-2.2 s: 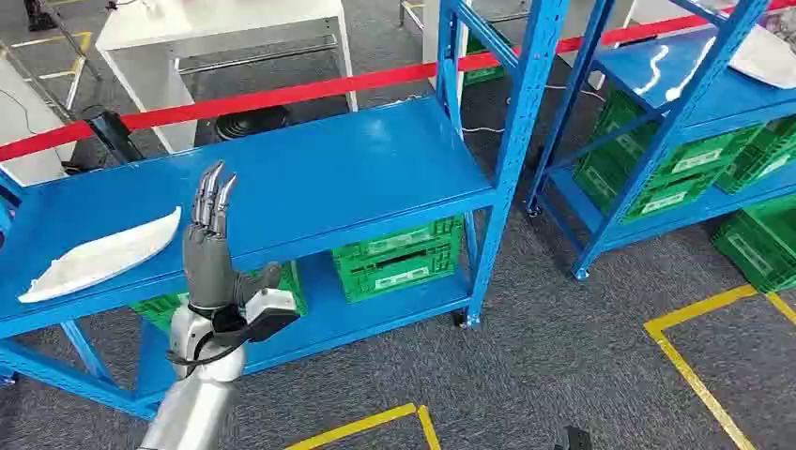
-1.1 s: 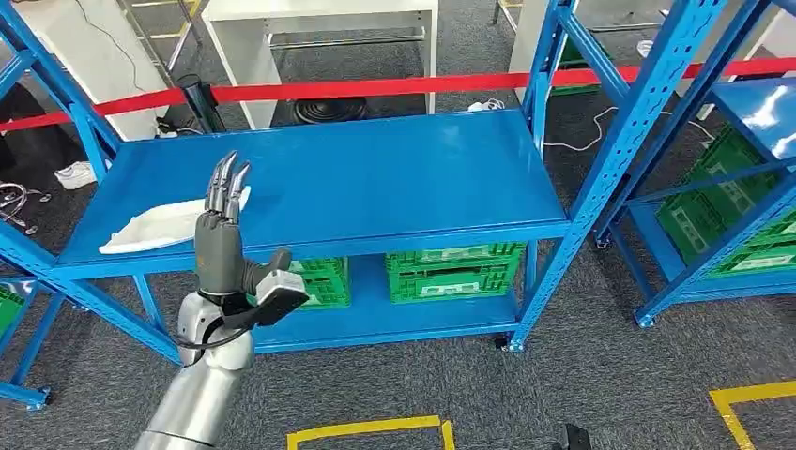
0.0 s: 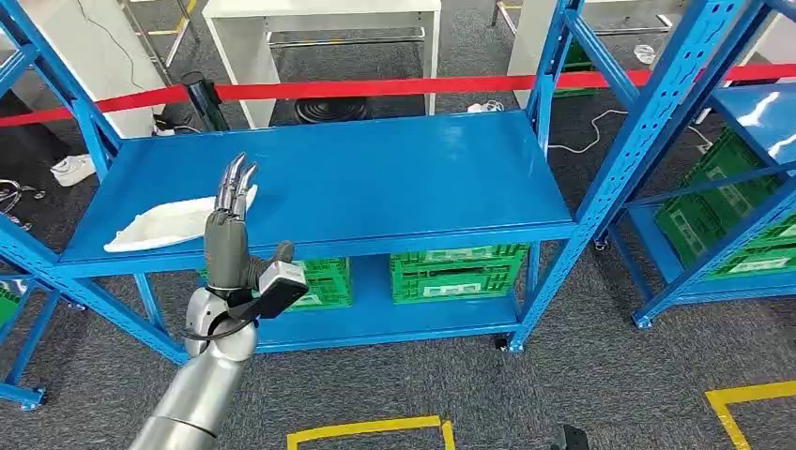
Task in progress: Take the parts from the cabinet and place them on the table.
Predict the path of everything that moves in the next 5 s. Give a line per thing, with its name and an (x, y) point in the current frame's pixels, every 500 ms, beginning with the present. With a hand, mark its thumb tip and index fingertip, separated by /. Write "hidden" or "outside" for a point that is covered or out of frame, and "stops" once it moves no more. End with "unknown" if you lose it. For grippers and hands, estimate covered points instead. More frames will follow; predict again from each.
white curved plastic part: (178, 221) (178, 221) (177, 223) (164, 235) (174, 250) (177, 271) (169, 289) (179, 290) stops
left robot hand: (289, 245)/(255, 165) (290, 244)/(257, 164) (287, 244)/(254, 164) (279, 245)/(246, 164) (275, 246)/(240, 166) (277, 251)/(243, 172) (303, 262)/(270, 184) (324, 272)/(289, 200) (300, 285)/(267, 217) (276, 298)/(244, 234) (249, 310)/(216, 247)

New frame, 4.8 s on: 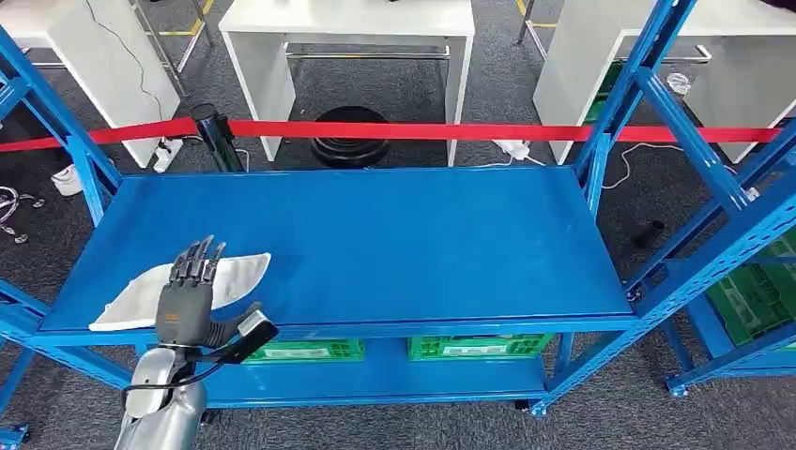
white curved plastic part: (179, 290) (181, 287) (179, 283) (176, 278) (166, 274) (170, 277) (158, 246) (174, 201) (201, 204) (228, 208) (239, 206)
left robot hand: (259, 305)/(224, 242) (235, 315)/(204, 250) (217, 312)/(191, 250) (210, 304)/(202, 269) (197, 292)/(197, 277) (201, 297)/(205, 283) (195, 270)/(199, 259) (203, 237)/(199, 225) (223, 246)/(215, 232) (244, 255)/(231, 240) (251, 253)/(230, 238)

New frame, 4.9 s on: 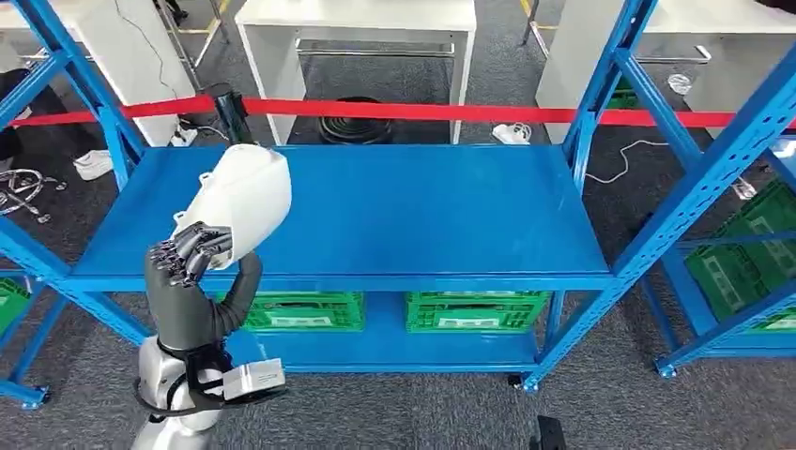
white curved plastic part: (238, 205) (244, 208) (231, 218) (228, 225) (226, 223) (230, 221) (230, 218) (222, 219) (209, 224) (203, 225) (191, 217)
left robot hand: (250, 254)/(230, 239) (255, 252)/(231, 237) (243, 260)/(206, 246) (239, 266)/(204, 252) (238, 264)/(202, 251) (241, 260)/(205, 248) (241, 258)/(205, 245) (233, 261)/(199, 247) (223, 267)/(186, 252) (218, 269)/(179, 255) (212, 261)/(169, 251)

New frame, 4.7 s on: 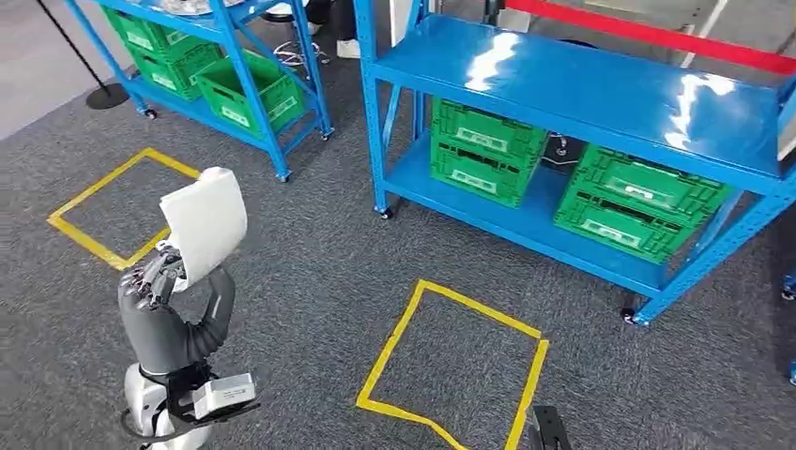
white curved plastic part: (203, 224) (181, 211) (162, 202) (153, 201) (144, 205) (137, 214) (147, 215) (139, 217) (131, 218) (121, 217) (105, 211)
left robot hand: (218, 267)/(178, 255) (206, 256)/(161, 248) (193, 248)/(145, 241) (186, 247)/(138, 239) (180, 249)/(131, 242) (173, 257)/(125, 250) (181, 257)/(133, 249) (177, 258)/(126, 252) (173, 260)/(119, 254) (167, 260)/(111, 256) (155, 255)/(100, 258)

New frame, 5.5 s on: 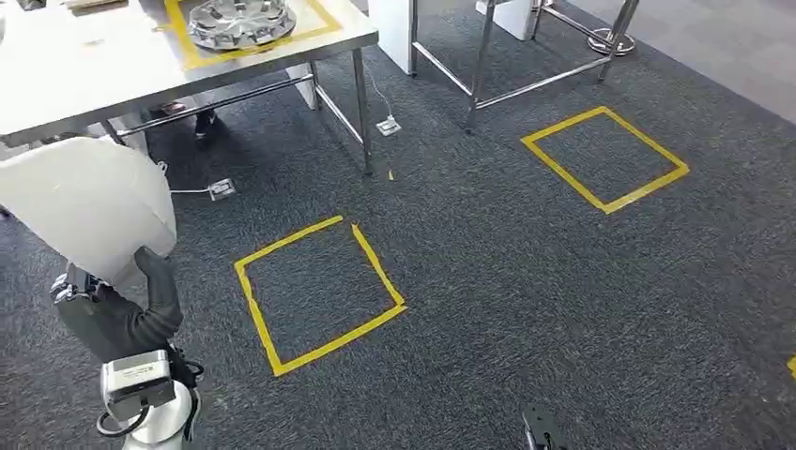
white curved plastic part: (90, 205) (108, 204) (96, 202) (101, 201) (110, 203) (118, 211) (126, 219) (133, 217) (139, 213) (141, 217) (138, 221)
left robot hand: (143, 250)/(90, 259) (160, 248)/(104, 254) (153, 245)/(97, 255) (155, 245)/(100, 253) (161, 248)/(106, 254) (164, 255)/(111, 257) (167, 262)/(116, 260) (169, 261)/(119, 257) (171, 257)/(123, 252) (173, 261)/(123, 256) (170, 264)/(119, 259)

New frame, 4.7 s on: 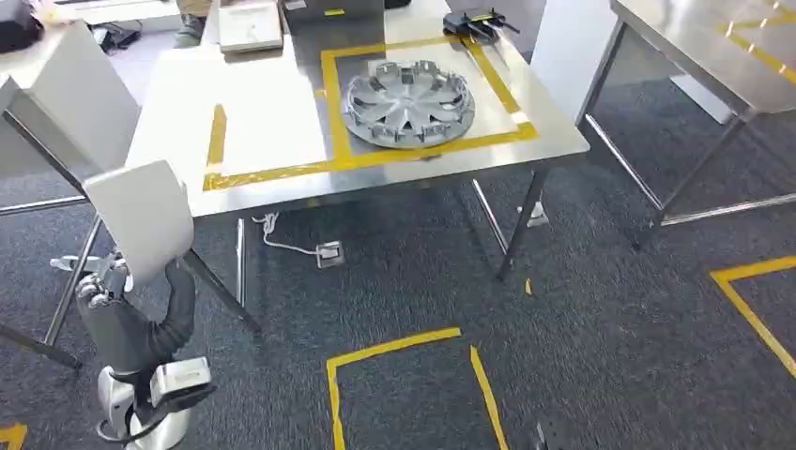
white curved plastic part: (142, 219) (136, 223) (134, 229) (118, 232) (119, 240) (160, 249) (191, 229) (206, 187) (208, 257) (222, 289) (204, 287)
left robot hand: (174, 264)/(123, 259) (167, 265)/(117, 260) (163, 273)/(113, 267) (153, 276)/(101, 271) (154, 283)/(101, 278) (196, 295)/(173, 282) (227, 270)/(226, 254) (235, 212)/(240, 195) (247, 240)/(240, 188) (265, 262)/(248, 188) (274, 286)/(254, 209)
human hand: outside outside outside outside outside outside outside (87, 86)/(80, 99) (81, 114)/(74, 127) (76, 139)/(68, 152) (66, 152)/(60, 164)

